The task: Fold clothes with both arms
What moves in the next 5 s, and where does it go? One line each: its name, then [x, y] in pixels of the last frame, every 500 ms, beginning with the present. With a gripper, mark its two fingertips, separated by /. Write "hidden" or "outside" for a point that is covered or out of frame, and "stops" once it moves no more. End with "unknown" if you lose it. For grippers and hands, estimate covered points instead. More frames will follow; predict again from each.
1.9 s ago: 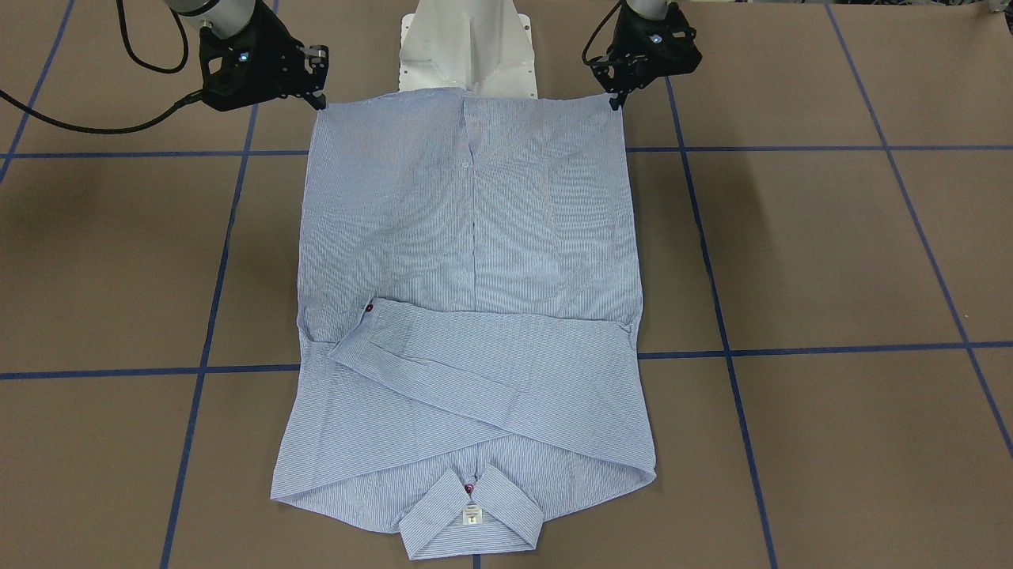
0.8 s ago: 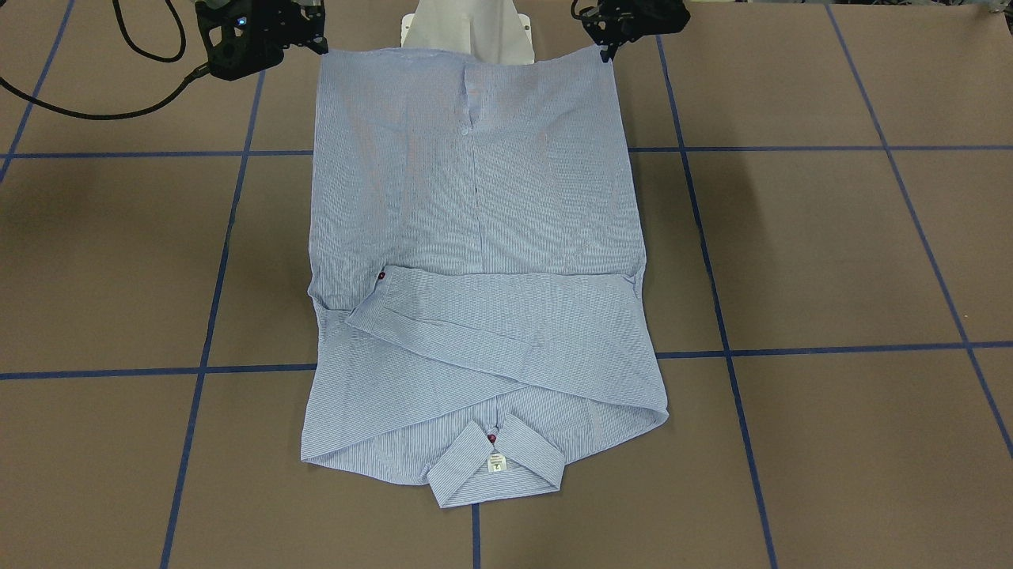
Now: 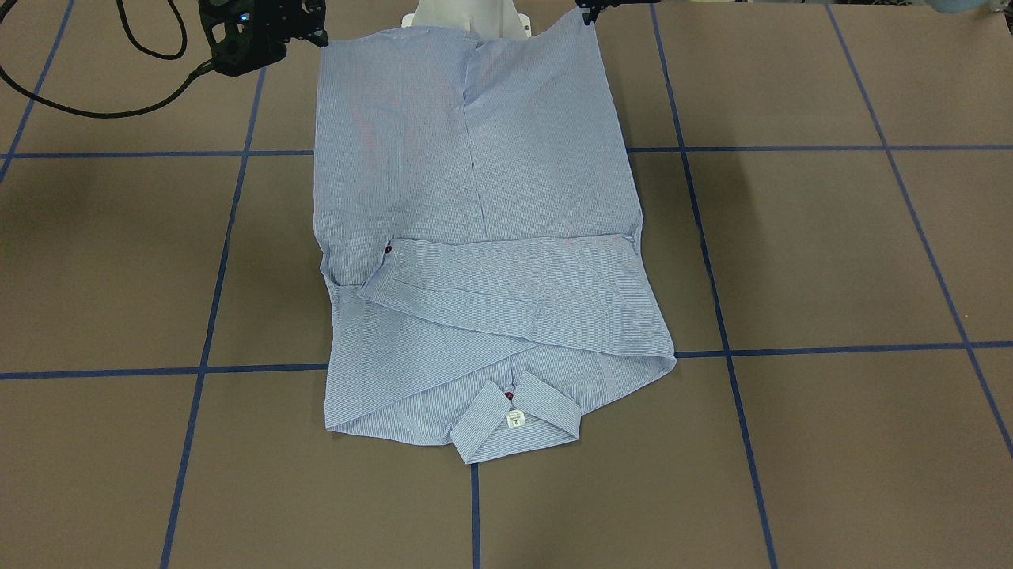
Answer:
light blue striped shirt: [486, 242] [487, 256] [487, 271] [489, 288] [493, 306] [496, 324] stops
robot's left gripper: [587, 24]/[587, 24] [599, 67]/[598, 68] [621, 95]/[620, 95] [631, 134]/[630, 134] [665, 206]/[664, 207] [690, 260]/[689, 260] [696, 298]/[695, 299] [697, 324]/[696, 324] [698, 330]/[698, 330] [697, 331]/[697, 331] [707, 330]/[684, 332]
robot's right gripper: [325, 42]/[324, 42] [306, 96]/[305, 96] [291, 128]/[290, 128] [296, 180]/[296, 180] [302, 228]/[302, 228] [312, 276]/[312, 276] [311, 326]/[311, 326] [311, 343]/[311, 344] [308, 350]/[308, 351] [313, 351]/[312, 351] [319, 354]/[303, 355]

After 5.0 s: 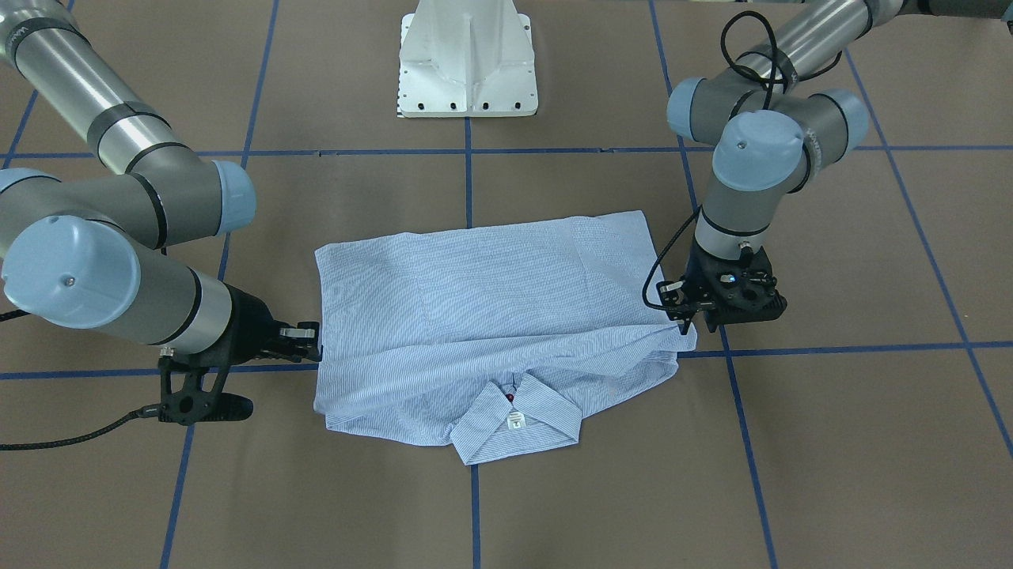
light blue striped shirt: [495, 332] [495, 332] [495, 332] [495, 332] [495, 332] [495, 332] [495, 332] [478, 321] [452, 304] [417, 269] [371, 213]
robot's left gripper: [705, 330]/[686, 332] [739, 329]/[678, 333] stops
robot's right gripper: [318, 354]/[305, 355] [323, 357]/[265, 361] [340, 312]/[281, 320] [344, 276]/[290, 283] [351, 265]/[299, 272] [351, 263]/[310, 268] [352, 260]/[320, 265] [339, 260]/[338, 260] [311, 227]/[311, 227] [269, 160]/[269, 160] [258, 72]/[258, 72]

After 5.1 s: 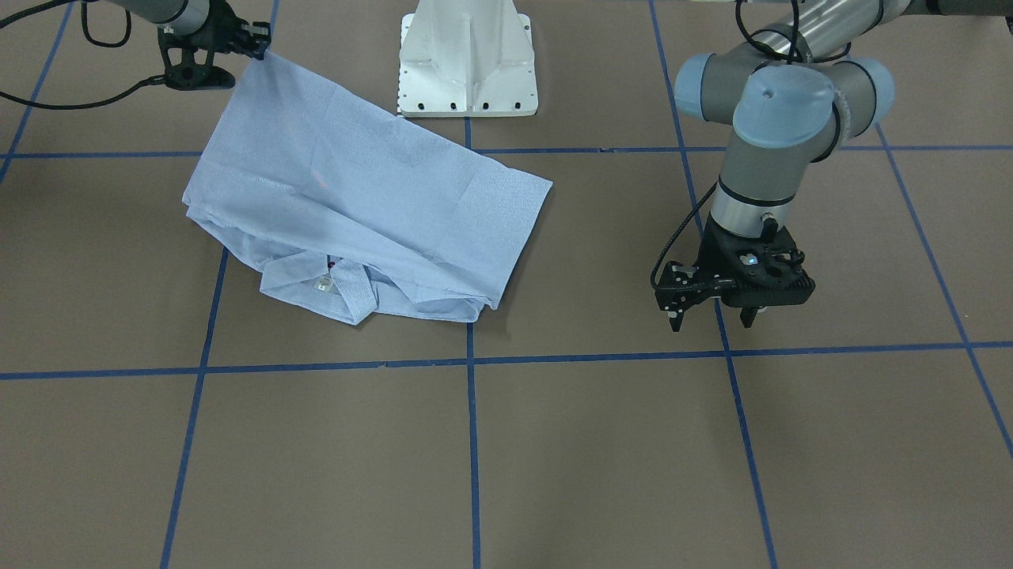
robot's left gripper: [741, 325]/[676, 328] [742, 326]/[676, 329] [698, 295]/[634, 293] [606, 217]/[550, 213] [542, 162]/[493, 160] [544, 170]/[498, 172] [546, 175]/[502, 179] [546, 180]/[504, 184] [535, 181]/[508, 185] [518, 179]/[517, 179] [527, 222]/[526, 222]
robot's right gripper: [261, 55]/[260, 55] [272, 17]/[272, 17] [291, 51]/[261, 50] [290, 101]/[237, 103] [273, 115]/[219, 122] [274, 118]/[219, 125] [274, 121]/[220, 128] [275, 121]/[220, 128] [273, 121]/[218, 128] [270, 122]/[215, 128] [261, 125]/[206, 131]

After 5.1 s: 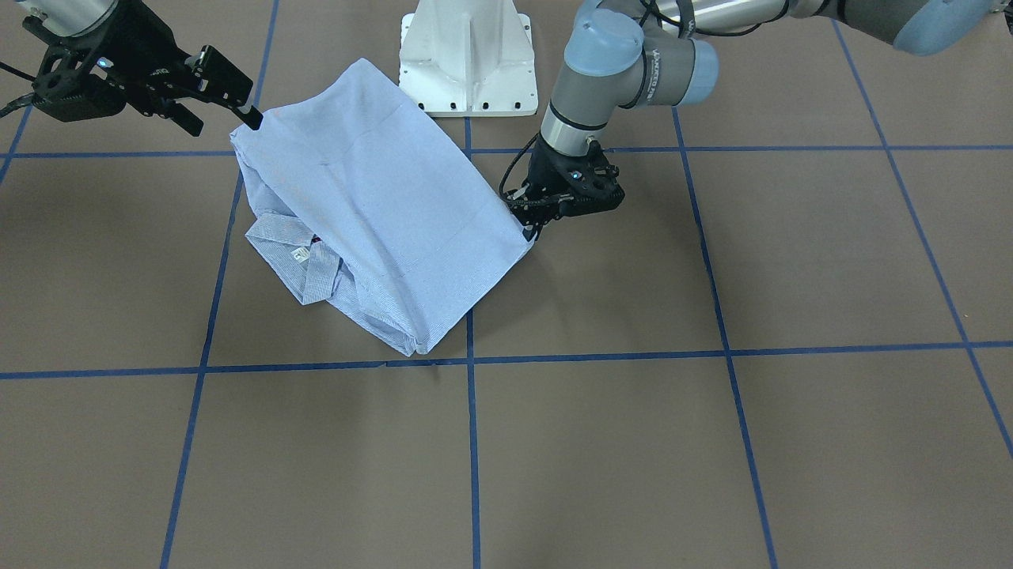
light blue striped shirt: [377, 209] [405, 254] [431, 298] [434, 306] [438, 315] stops
robot's left gripper: [529, 236]/[528, 237] [550, 317]/[549, 318] [547, 410]/[546, 410] [528, 435]/[527, 435] [534, 442]/[532, 442] [558, 426]/[524, 429] [605, 357]/[550, 357] [611, 350]/[557, 350] stops
robot's right gripper: [259, 126]/[204, 132] [250, 135]/[194, 141] [245, 139]/[189, 145] [243, 139]/[187, 145] [244, 142]/[187, 147] [254, 184]/[198, 193] [310, 227]/[254, 236] [364, 261]/[311, 272] [380, 273]/[332, 284] [394, 278]/[352, 287] [383, 276]/[381, 276]

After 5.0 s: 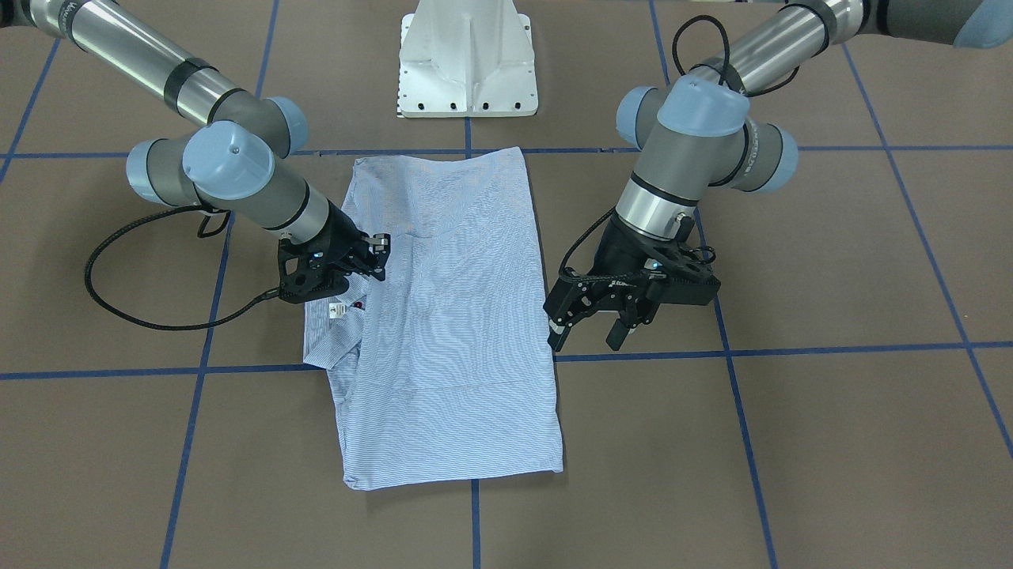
robot's left gripper: [608, 349]/[554, 349] [608, 349]/[554, 349] [608, 349]/[553, 349] [608, 349]/[554, 349] [603, 342]/[548, 341] [585, 263]/[538, 257] [561, 200]/[520, 198] [532, 166]/[494, 168] [523, 149]/[486, 153] [525, 151]/[488, 156] [526, 158]/[492, 163]
robot's right gripper: [383, 276]/[381, 277] [380, 260]/[379, 260] [376, 259]/[371, 260] [379, 268]/[339, 277] [372, 277]/[321, 289] [364, 251]/[313, 259] [331, 219]/[281, 223] [326, 215]/[275, 218] stops

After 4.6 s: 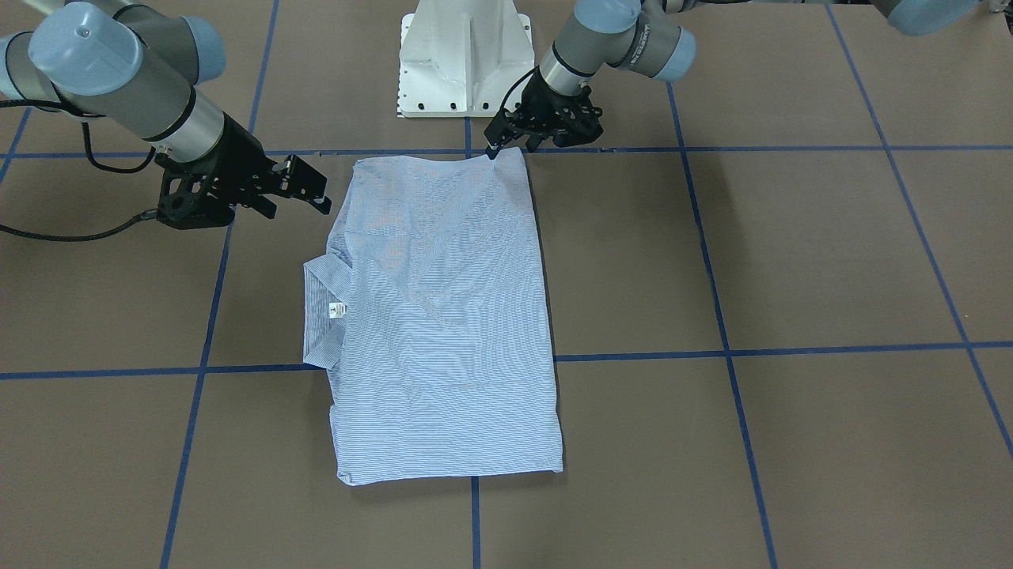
robot's left gripper: [526, 151]/[488, 157] [526, 158]/[492, 164] [525, 162]/[494, 167] [521, 163]/[495, 168] [506, 167]/[504, 167] stops
robot's right gripper: [328, 210]/[277, 214] [328, 210]/[278, 214] [328, 210]/[277, 214] [328, 210]/[277, 215] [327, 210]/[276, 215] [336, 199]/[286, 202] [377, 169]/[328, 164] [404, 150]/[359, 138] [403, 175]/[360, 160] [401, 185]/[358, 168] [398, 177]/[354, 159]

